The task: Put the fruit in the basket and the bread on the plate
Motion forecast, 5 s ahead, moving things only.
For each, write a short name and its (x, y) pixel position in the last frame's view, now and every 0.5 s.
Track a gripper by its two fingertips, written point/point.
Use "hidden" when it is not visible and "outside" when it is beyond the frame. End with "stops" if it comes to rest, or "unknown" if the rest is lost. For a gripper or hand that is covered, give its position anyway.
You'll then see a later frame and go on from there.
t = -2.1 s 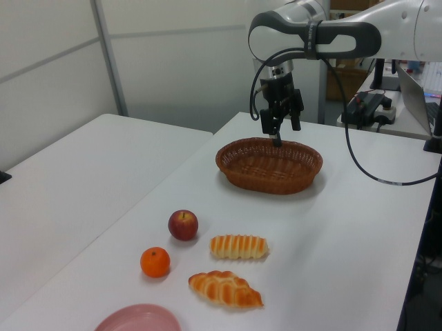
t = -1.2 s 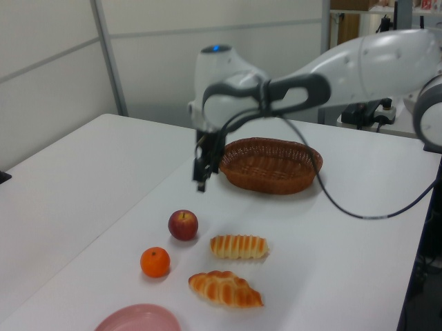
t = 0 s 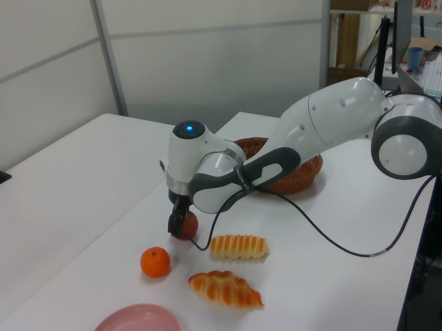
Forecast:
red apple: (183, 226) (206, 196) (259, 161) (271, 164) (271, 166) hidden hidden hidden hidden (271, 166) (271, 166)
ridged bread roll: (239, 247) (239, 247) (239, 247) (239, 247) (239, 247) (239, 247) (239, 248) (221, 247) (177, 272) (135, 323) (133, 330)
gripper: (185, 213)/(176, 235) (203, 165)/(185, 179) (273, 141)/(254, 153) (278, 150)/(259, 165) (264, 147)/(244, 160) (229, 209)/(216, 232) (229, 234)/(222, 259) (223, 240)/(220, 251) (163, 252)/(161, 261) outside (128, 308)/outside

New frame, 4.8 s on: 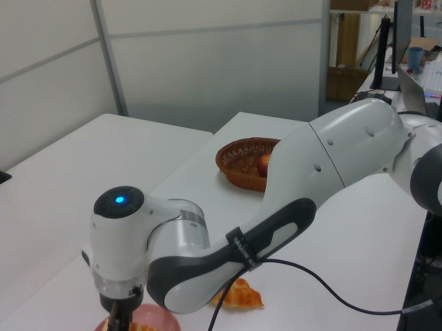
orange: hidden hidden (155, 262) (156, 262) (157, 258) (164, 218) (230, 145) (267, 150) (256, 162) (252, 165) hidden
gripper: (124, 324)/outside (130, 285)/(115, 321) (145, 232)/(127, 258) (161, 242)/(146, 269) (168, 246)/(158, 272) (171, 225)/(157, 245) (241, 142)/(223, 152) (278, 147)/(262, 157) (275, 139)/(254, 150) (258, 172)/(241, 190) (249, 231)/(242, 259)

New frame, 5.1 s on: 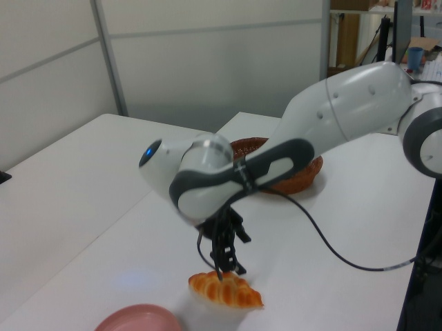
croissant: (226, 290) (226, 290) (225, 290) (223, 288) (209, 275) (156, 294) (138, 322) (140, 325) stops
gripper: (248, 240)/(243, 269) (246, 275)/(246, 308) (245, 282)/(246, 304) (245, 288)/(245, 294) (232, 275)/(232, 281) (173, 301)/(172, 308) (160, 310)/(158, 328) (161, 261)/(148, 295) (232, 152)/(210, 170) (267, 133)/(245, 147) (266, 133)/(246, 148)

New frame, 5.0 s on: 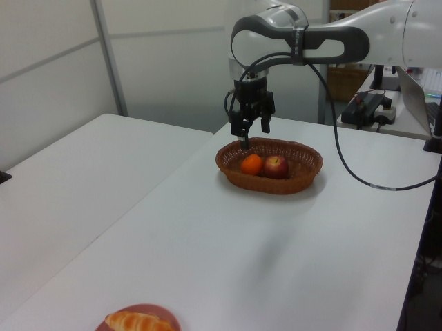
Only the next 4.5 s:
gripper: (266, 133)/(246, 148) (269, 133)/(250, 146) (267, 134)/(249, 147) (265, 135)/(247, 149) (265, 136)/(247, 149) (265, 137)/(247, 151) (264, 138)/(246, 152) (264, 139)/(246, 152) (261, 142)/(243, 156) unknown

